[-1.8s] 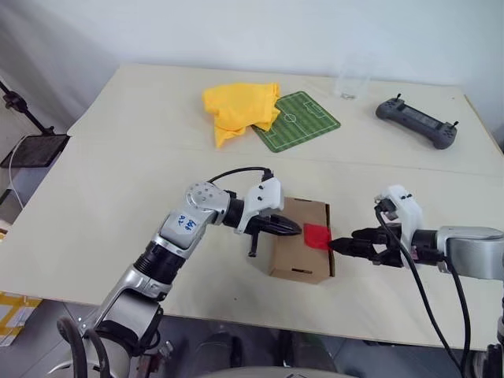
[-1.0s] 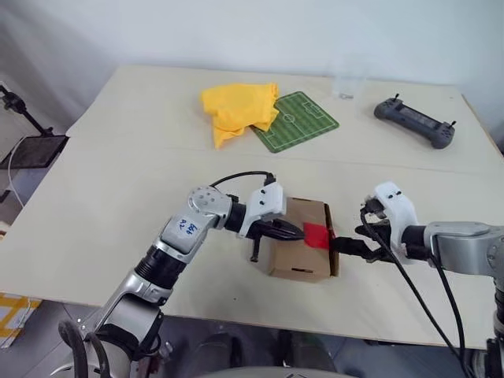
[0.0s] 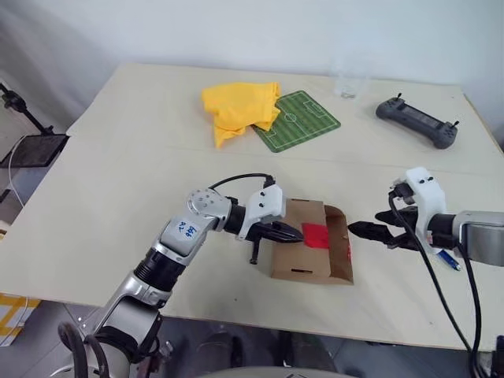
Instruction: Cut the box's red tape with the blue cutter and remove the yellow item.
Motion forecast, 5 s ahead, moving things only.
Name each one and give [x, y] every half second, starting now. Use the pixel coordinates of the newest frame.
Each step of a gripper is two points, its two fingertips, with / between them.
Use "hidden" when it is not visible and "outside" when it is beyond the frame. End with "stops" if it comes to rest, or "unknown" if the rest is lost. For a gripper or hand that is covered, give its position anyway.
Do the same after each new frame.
cardboard box with red tape: [310, 242] [310, 241] [309, 241] [307, 241] [306, 240] [323, 234] [352, 220] [365, 210] [357, 207] [355, 204] [360, 204]
left gripper: [304, 239]/[303, 237] [304, 239]/[303, 237] [304, 239]/[303, 237] [302, 239]/[301, 237] [298, 239]/[298, 237] [307, 233]/[306, 231] [321, 227]/[320, 225] [326, 224]/[325, 222] [315, 221]/[314, 219] [338, 201]/[338, 199] [358, 200]/[357, 197]
right gripper: [347, 227]/[375, 216] [342, 231]/[360, 223] [338, 235]/[346, 231] [331, 242]/[333, 240] [322, 249]/[324, 247] [336, 245]/[338, 243] [362, 230]/[365, 228] [372, 214]/[375, 213] [363, 206]/[366, 205] [362, 202]/[365, 200] [367, 202]/[370, 200]

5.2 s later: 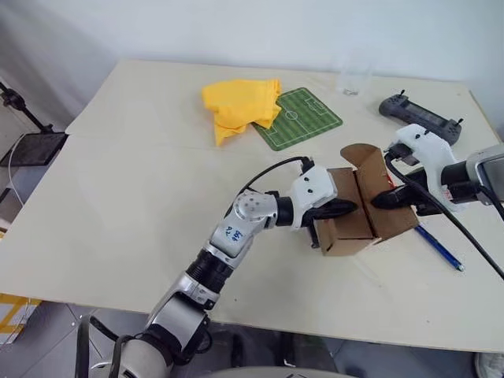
cardboard box with red tape: [362, 205] [379, 210] [356, 209] [349, 212] [348, 211] [351, 212] [355, 214] [355, 213] [358, 211] [346, 211] [341, 211]
yellow plush toy: hidden hidden [318, 211] [307, 217] [305, 219] [307, 221] [312, 223] [312, 222] [315, 213] [312, 158] [166, 207]
left gripper: [358, 207]/[357, 205] [344, 208]/[343, 206] [303, 206]/[302, 202] [267, 218]/[262, 206] [243, 224]/[233, 200] [225, 218]/[215, 187] [213, 209]/[210, 171] [316, 250]/[315, 211] [322, 218]/[323, 206] [316, 154]/[312, 148] [170, 209]/[160, 195]
right gripper: [370, 202]/[373, 201] [404, 216]/[407, 213] [395, 220]/[398, 218] [387, 223]/[399, 211] [388, 219]/[410, 195] [389, 217]/[411, 179] [388, 251]/[398, 198] [403, 263]/[422, 210] [398, 267]/[423, 218] [372, 255]/[394, 206] [328, 257]/[338, 205]

